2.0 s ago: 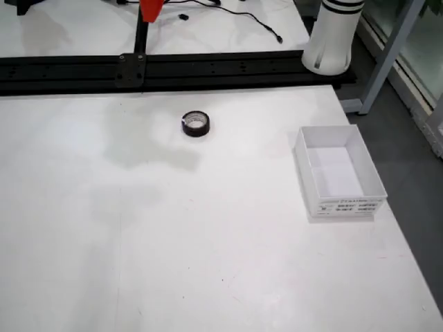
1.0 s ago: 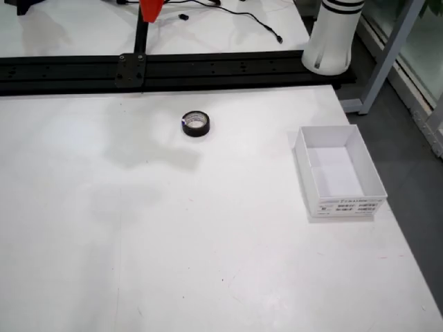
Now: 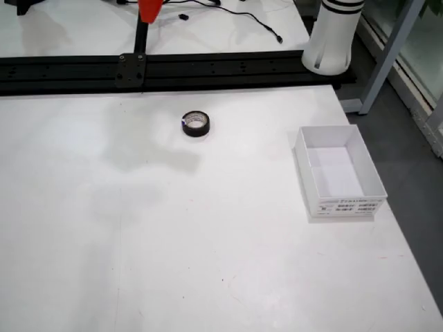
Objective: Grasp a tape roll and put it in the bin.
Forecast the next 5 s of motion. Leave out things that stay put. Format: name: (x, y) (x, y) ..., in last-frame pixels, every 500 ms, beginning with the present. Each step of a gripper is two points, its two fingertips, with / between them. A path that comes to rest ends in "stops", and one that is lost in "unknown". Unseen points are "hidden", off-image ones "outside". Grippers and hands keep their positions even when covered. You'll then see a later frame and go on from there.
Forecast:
orange two-finger gripper: (147, 20)/(147, 22) (161, 39)/(161, 41) (173, 64)/(173, 66) (186, 85)/(189, 88) (195, 100)/(202, 105) (199, 115)/(207, 121) (193, 127)/(203, 135) (191, 128)/(201, 138) (190, 125)/(200, 133) (190, 121)/(200, 127) (196, 115)/(205, 121)

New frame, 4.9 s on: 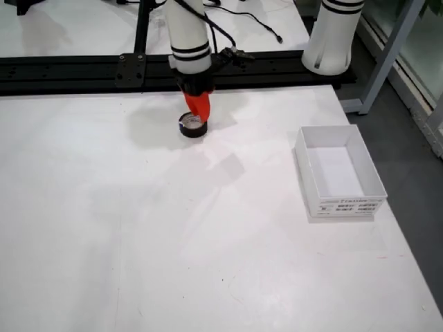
black tape roll: (193, 125) (193, 125) (193, 125) (193, 125) (193, 125) (194, 129) (199, 127) (215, 122) (259, 115) (316, 112) (356, 115)
orange two-finger gripper: (196, 115)/(205, 122) (199, 114)/(208, 120) (195, 118)/(204, 124) (190, 122)/(199, 128) (191, 125)/(201, 131) (197, 131)/(202, 136) (201, 127)/(207, 131) (218, 119)/(224, 124) (264, 111)/(271, 116) (323, 108)/(333, 112) (364, 112)/(375, 116)

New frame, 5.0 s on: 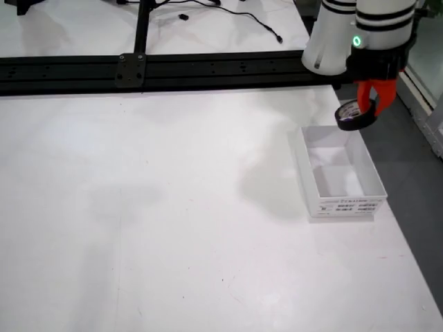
black tape roll: (356, 115) (352, 131) (340, 147) (354, 182) (352, 179) (351, 181) (341, 182) (337, 182) stops
orange two-finger gripper: (364, 112)/(375, 116) (360, 129)/(370, 133) (345, 142)/(356, 146) (339, 147)/(349, 148) (325, 128)/(328, 129) (267, 84)/(270, 85) (189, 42)/(189, 44) outside outside outside (184, 15)/(184, 17)

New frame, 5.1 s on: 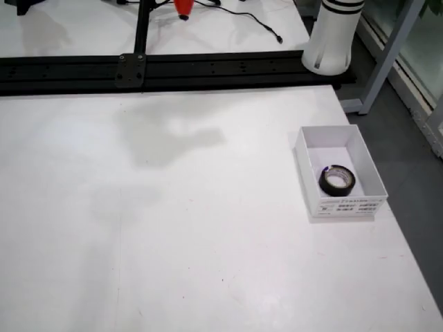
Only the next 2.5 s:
orange two-finger gripper: (184, 15)/(184, 17) (188, 6)/(188, 8) (188, 4)/(188, 6) (187, 2)/(187, 4) (201, 9)/(201, 11) (186, 0)/(186, 1)

